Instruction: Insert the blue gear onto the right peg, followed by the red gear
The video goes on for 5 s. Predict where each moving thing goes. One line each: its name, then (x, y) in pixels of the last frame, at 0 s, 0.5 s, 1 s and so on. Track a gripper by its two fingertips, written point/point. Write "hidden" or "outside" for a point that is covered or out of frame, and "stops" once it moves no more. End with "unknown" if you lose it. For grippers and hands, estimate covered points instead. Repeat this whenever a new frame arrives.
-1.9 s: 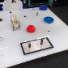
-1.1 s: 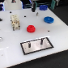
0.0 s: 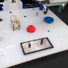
blue gear: (49, 20) (49, 20) (49, 20) (50, 20) (50, 19) (51, 17) (51, 15) (50, 17) (49, 21) (47, 29) (46, 33)
robot gripper: (46, 14)/(59, 12) (44, 20)/(57, 18) (44, 22)/(56, 20) (45, 22)/(55, 20) (46, 21)/(56, 19) (46, 19)/(56, 17) (45, 18)/(56, 16) (44, 19)/(57, 17) (42, 24)/(56, 21) (40, 33)/(55, 30) (39, 36)/(54, 34)

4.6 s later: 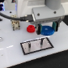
blue gear: (47, 30) (46, 33) (45, 36) (44, 37) (43, 38) (42, 41) (42, 43) stops
robot gripper: (40, 34)/(55, 31) (39, 37)/(54, 34) (38, 40)/(53, 37) (37, 41)/(52, 38) (37, 42)/(51, 39) (36, 44)/(50, 41) (35, 46)/(50, 43) (34, 43)/(54, 39) (34, 34)/(53, 30) (29, 28)/(47, 25) (27, 26)/(44, 23)

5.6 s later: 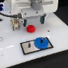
red gear: (31, 29) (31, 29) (31, 29) (31, 29) (31, 28) (33, 27) (34, 26) (35, 25) (36, 25) (38, 27) (39, 31)
robot gripper: (25, 26)/(42, 24) (23, 28)/(40, 25) (23, 29)/(40, 26) (23, 32)/(40, 29) (24, 32)/(40, 29) (27, 30)/(39, 28) (29, 28)/(38, 27) (30, 28)/(39, 26) (31, 28)/(41, 26) (32, 30)/(43, 28) (33, 34)/(44, 32)

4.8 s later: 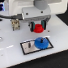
red gear: (39, 29) (39, 34) (40, 36) (41, 35) (41, 36) (42, 37) (43, 38) (43, 38) (43, 38) (43, 36) (42, 36)
robot gripper: (33, 32)/(44, 30) (34, 37)/(45, 35) (34, 39)/(45, 36) (35, 39)/(46, 36) (36, 39)/(47, 36) (37, 40)/(48, 38) (37, 41)/(48, 38) (38, 41)/(49, 39) (38, 41)/(49, 39) (37, 39)/(48, 37) (37, 39)/(48, 37)

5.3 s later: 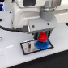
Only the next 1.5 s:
red gear: (42, 37) (42, 39) (42, 40) (42, 41)
robot gripper: (37, 40)/(48, 38) (37, 42)/(48, 40) (37, 43)/(48, 41) (37, 44)/(48, 42)

